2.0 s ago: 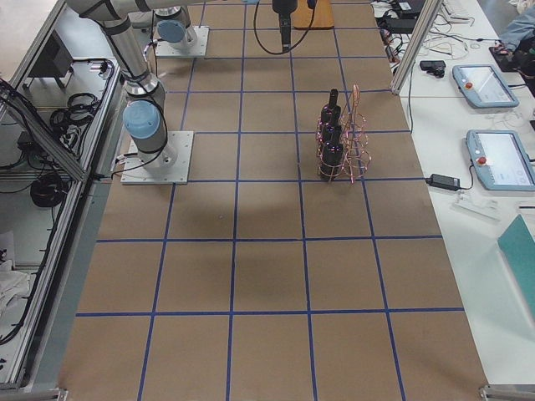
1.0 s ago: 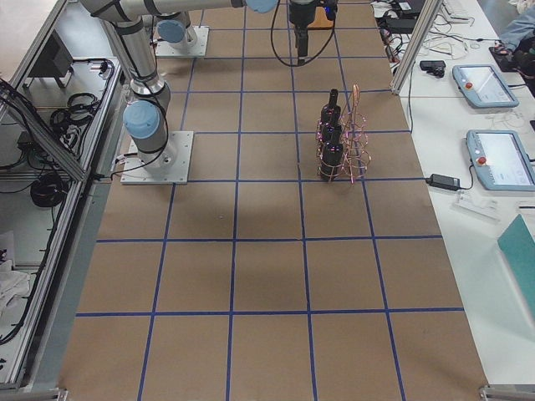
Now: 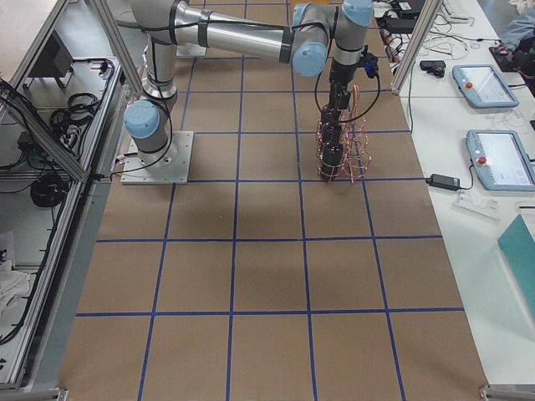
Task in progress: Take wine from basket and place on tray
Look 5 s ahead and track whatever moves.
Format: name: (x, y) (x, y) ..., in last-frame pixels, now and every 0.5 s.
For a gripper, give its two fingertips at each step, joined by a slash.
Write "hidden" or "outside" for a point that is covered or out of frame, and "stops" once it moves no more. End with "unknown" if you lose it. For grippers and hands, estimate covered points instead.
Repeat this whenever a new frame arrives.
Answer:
dark wine bottle: (332, 139) (332, 139) (332, 139) (323, 118) (310, 93) (302, 76) (295, 66) (289, 59) (286, 55) stops
robot's right gripper: (332, 94)/(337, 111) (332, 105)/(336, 118) (333, 110)/(335, 116) (334, 88)/(336, 94) (311, 61)/(312, 68) (299, 48)/(298, 53) (295, 38)/(294, 43) (288, 32)/(286, 37) (284, 28)/(282, 33) stops

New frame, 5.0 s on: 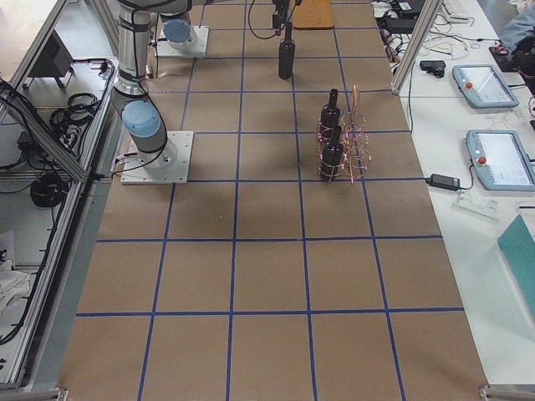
dark wine bottle: (286, 56) (286, 56) (286, 56) (286, 56) (286, 56) (286, 56) (286, 56) (287, 55) (289, 53) (293, 48) (306, 30)
robot's left gripper: outside outside outside outside (292, 6)/(292, 16) (291, 20)/(291, 32) (287, 28)/(286, 38) (286, 29)/(285, 38) (283, 32)/(282, 37) (287, 27)/(287, 31) (300, 8)/(299, 12)
robot's right gripper: (283, 26)/(279, 35) (285, 16)/(281, 29) (289, 19)/(286, 32) (288, 28)/(288, 43) (282, 36)/(282, 52) (291, 38)/(291, 54) (294, 38)/(294, 53) (293, 35)/(293, 50) (292, 34)/(291, 49) (287, 33)/(287, 50) (283, 36)/(284, 51)

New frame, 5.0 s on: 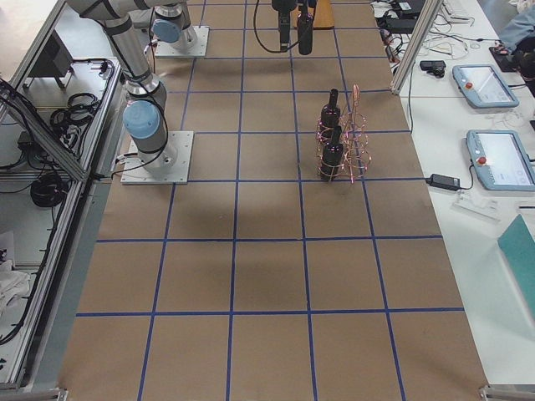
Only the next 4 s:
dark wine bottle: (305, 33) (308, 14) (308, 4) (310, 1) stops
robot's left gripper: (299, 10)/(298, 14) outside outside outside outside outside outside outside outside

